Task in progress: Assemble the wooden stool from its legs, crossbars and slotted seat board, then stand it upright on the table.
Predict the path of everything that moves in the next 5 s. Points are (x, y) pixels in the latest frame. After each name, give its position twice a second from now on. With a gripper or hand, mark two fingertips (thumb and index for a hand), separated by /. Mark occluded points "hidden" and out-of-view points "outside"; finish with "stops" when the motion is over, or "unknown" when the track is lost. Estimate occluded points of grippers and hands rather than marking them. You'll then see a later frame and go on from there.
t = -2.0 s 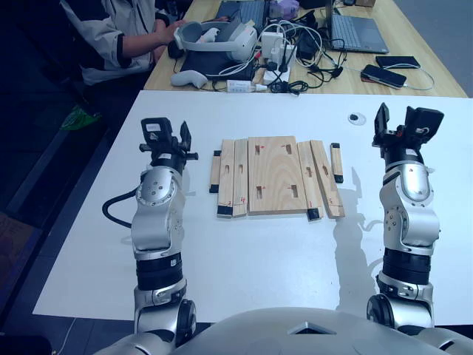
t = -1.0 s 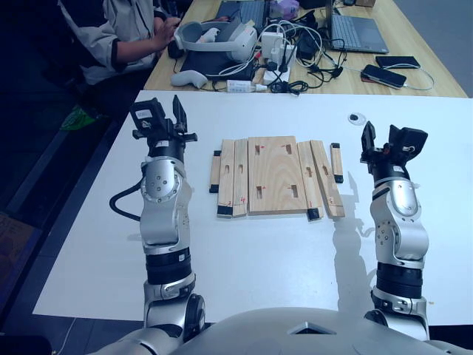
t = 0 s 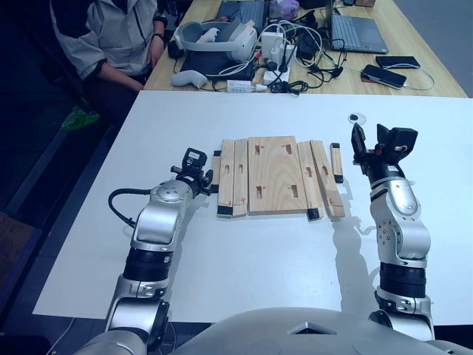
short wooden crossbar with black ends: (215, 172) (215, 172) (218, 171) (215, 170) (210, 169) (210, 169) (210, 169) (211, 169) (226, 69) (294, 71) (298, 73)
left gripper: (191, 166)/(211, 170) (189, 169)/(208, 177) (198, 164)/(217, 170) (202, 168)/(215, 172) (197, 173)/(210, 175) (196, 175)/(212, 179) (195, 178)/(214, 182) (201, 180)/(211, 183) (213, 93)/(224, 95) (271, 91)/(282, 101) (273, 93)/(285, 102)
right gripper: (356, 123)/(378, 124) (359, 118)/(382, 118) (359, 113)/(383, 113) (360, 113)/(383, 113) (361, 113)/(384, 113) (360, 114)/(384, 114) (360, 114)/(384, 115) (364, 116)/(388, 117) (338, 87)/(350, 88) (316, 69)/(329, 67) (308, 69)/(320, 67)
human hand on the left: (146, 89)/(148, 96) (137, 98)/(136, 106) (138, 95)/(137, 105) (138, 96)/(137, 105) (140, 95)/(139, 103) outside outside outside outside outside outside
human hand on the right: (149, 61)/(153, 70) (137, 75)/(143, 84) (136, 74)/(141, 84) (136, 74)/(140, 84) (140, 72)/(144, 81) outside outside outside outside outside outside

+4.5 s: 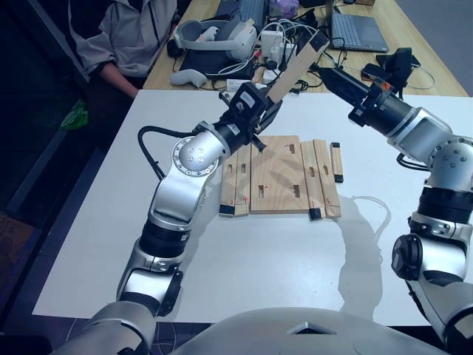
short wooden crossbar with black ends: (294, 71) (298, 73) (302, 75) (312, 70) (325, 126) (315, 140) (319, 147) (322, 152) (325, 154) (329, 157) (332, 148)
wooden leg with black tip, marked 1: (313, 180) (313, 180) (313, 180) (313, 180) (313, 180) (313, 180) (314, 180) (319, 182) (326, 185) (333, 188) (336, 178)
wooden leg marked 3: (327, 178) (327, 178) (327, 178) (327, 178) (327, 178) (327, 178) (329, 178) (333, 178) (338, 178) (344, 177) (351, 175)
left gripper: (271, 91)/(282, 101) (273, 93)/(285, 102) (276, 95)/(287, 104) (273, 98)/(287, 117) (235, 98)/(256, 109) (228, 95)/(252, 106) (229, 92)/(251, 105) (224, 90)/(246, 102) (215, 88)/(239, 97) (211, 87)/(236, 95) (210, 86)/(235, 93)
right gripper: (316, 69)/(329, 67) (308, 69)/(320, 67) (299, 69)/(310, 66) (309, 64)/(320, 61) (330, 93)/(333, 98) (311, 138)/(321, 135) (315, 145)/(324, 143) (319, 149)/(328, 145) (321, 151)/(331, 145) (325, 155)/(336, 148) (327, 146)/(338, 141)

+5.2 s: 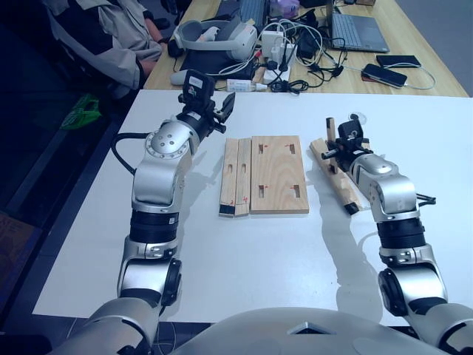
short wooden crossbar with black ends: (333, 146) (319, 136) (284, 130) (264, 134) (281, 117) (283, 117) (275, 130) (268, 122) (296, 106) (337, 123) (343, 151)
left gripper: (210, 85)/(235, 92) (212, 85)/(237, 92) (235, 80)/(258, 90) (250, 80)/(271, 91) (235, 96)/(256, 105) (237, 95)/(258, 104) (251, 83)/(274, 92) (257, 77)/(280, 87) (239, 69)/(264, 77) (211, 76)/(238, 81) (203, 93)/(230, 98)
right gripper: (328, 143)/(339, 140) (314, 134)/(326, 131) (278, 130)/(291, 123) (258, 135)/(270, 126) (274, 117)/(287, 109) (277, 116)/(290, 108) (269, 129)/(283, 121) (263, 122)/(276, 113) (290, 106)/(305, 96) (330, 121)/(345, 110) (337, 149)/(349, 140)

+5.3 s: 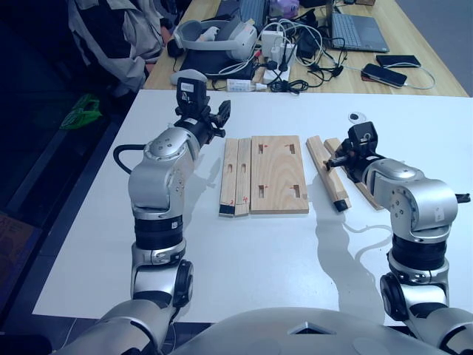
short wooden crossbar with black ends: (341, 154) (341, 153) (338, 154) (333, 151) (320, 151) (326, 149) (326, 150) (327, 150) stops
left gripper: (202, 95)/(229, 101) (201, 95)/(228, 100) (200, 97)/(227, 102) (200, 104)/(227, 109) (202, 106)/(229, 110) (203, 106)/(230, 110) (201, 101)/(228, 105) stops
right gripper: (336, 152)/(347, 143) (336, 151)/(347, 142) (334, 151)/(346, 141) (328, 149)/(339, 139) (316, 163)/(330, 155) (323, 88)/(348, 81) (303, 105)/(326, 101) (304, 50)/(330, 43) (302, 104)/(322, 101) (302, 67)/(325, 65) (284, 121)/(303, 118)

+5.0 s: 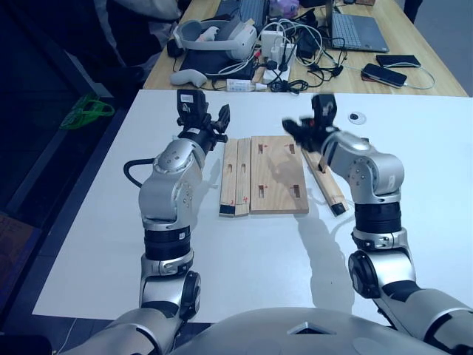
short wooden crossbar with black ends: (330, 150) (331, 149) (330, 150) (330, 151) (330, 152) (299, 169) (291, 173) (291, 173) (294, 147) (297, 122) (289, 134)
wooden leg with black tip, marked 1: (324, 176) (324, 176) (324, 176) (324, 176) (324, 176) (320, 178) (319, 178) (319, 178) (317, 148) (316, 117) (303, 111)
left gripper: (201, 101)/(228, 104) (201, 101)/(228, 104) (201, 100)/(228, 103) (201, 99)/(228, 102) (195, 130)/(221, 133) (194, 129)/(219, 130) (196, 125)/(221, 126) (198, 122)/(224, 124) (198, 121)/(224, 123) (198, 121)/(223, 122) (205, 106)/(230, 109)
right gripper: (284, 121)/(303, 118) (320, 26)/(352, 18) (323, 50)/(351, 46) (325, 74)/(350, 74) (355, 99)/(379, 100) (300, 109)/(320, 107) (293, 129)/(309, 124) (304, 151)/(316, 145) (305, 119)/(319, 115) (306, 88)/(321, 84) (288, 87)/(305, 82)

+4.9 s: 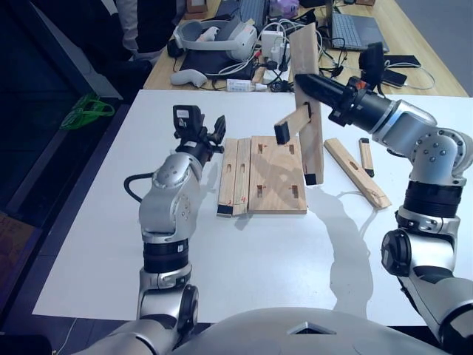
short wooden crossbar with black ends: (293, 124) (272, 177) (258, 175) (252, 167) (303, 134) (321, 153) (317, 150) (315, 158) (323, 167) (328, 164) (324, 160)
slotted wooden seat board: (276, 175) (276, 175) (276, 175) (276, 175) (276, 175) (277, 175) (279, 175) (288, 175) (300, 177) (306, 174) (304, 170)
wooden leg with black tip, marked 1: (308, 104) (281, 140) (266, 134) (262, 124) (337, 112) (349, 160) (347, 156) (351, 152) (362, 153) (368, 151) (363, 147)
left gripper: (198, 113)/(224, 115) (231, 76)/(255, 84) (231, 69)/(256, 74) (234, 54)/(260, 59) (203, 75)/(230, 77) (190, 95)/(216, 93) (195, 102)/(221, 100) (196, 103)/(222, 102) (201, 100)/(226, 98) (200, 99)/(225, 97) (196, 101)/(221, 99)
right gripper: (295, 77)/(311, 74) (262, 129)/(279, 114) (253, 131)/(271, 114) (251, 123)/(274, 106) (332, 101)/(352, 95) (354, 144)/(367, 142) (350, 139)/(365, 138) (348, 139)/(367, 138) (356, 143)/(377, 141) (362, 142)/(382, 140) (358, 138)/(378, 136)

